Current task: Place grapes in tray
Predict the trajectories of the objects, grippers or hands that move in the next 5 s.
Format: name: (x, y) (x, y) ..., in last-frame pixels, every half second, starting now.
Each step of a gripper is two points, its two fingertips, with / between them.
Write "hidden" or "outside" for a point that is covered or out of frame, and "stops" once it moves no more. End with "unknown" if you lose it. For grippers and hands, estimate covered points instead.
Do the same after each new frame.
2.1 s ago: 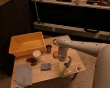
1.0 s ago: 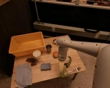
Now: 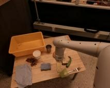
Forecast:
robot's right gripper: (58, 71)/(57, 62) (47, 72)/(42, 61) (47, 72)/(42, 61) (41, 68)/(36, 58) (38, 64)/(32, 55) (38, 64)/(32, 55) (38, 63)/(31, 54) (34, 60)/(24, 52) (34, 60)/(24, 53) (34, 61)/(24, 55) (34, 62)/(24, 56)

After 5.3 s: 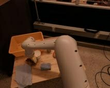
robot's right gripper: (34, 62)/(24, 57) (34, 63)/(25, 59) (35, 63)/(25, 59) (35, 63)/(25, 59) (35, 63)/(26, 59) (36, 64)/(27, 60) (35, 64)/(27, 61) (34, 64)/(28, 61) stops

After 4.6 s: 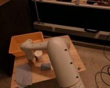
robot's right gripper: (34, 64)/(28, 61) (33, 63)/(27, 60) (30, 58)/(18, 54) (28, 54)/(15, 50) (30, 57)/(19, 52) (34, 59)/(23, 55) (34, 59)/(24, 55) (35, 61)/(25, 57) (36, 61)/(26, 58) (35, 62)/(27, 59) (32, 61)/(29, 60)

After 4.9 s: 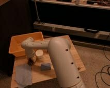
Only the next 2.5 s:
bunch of dark grapes: (31, 62) (30, 62) (28, 59) (26, 54) (23, 48) (23, 45)
robot's right gripper: (32, 61)/(29, 60) (29, 60)/(29, 59) (27, 57)/(26, 57) (25, 53)/(24, 53) (20, 47)/(19, 47) (24, 43)/(20, 41)

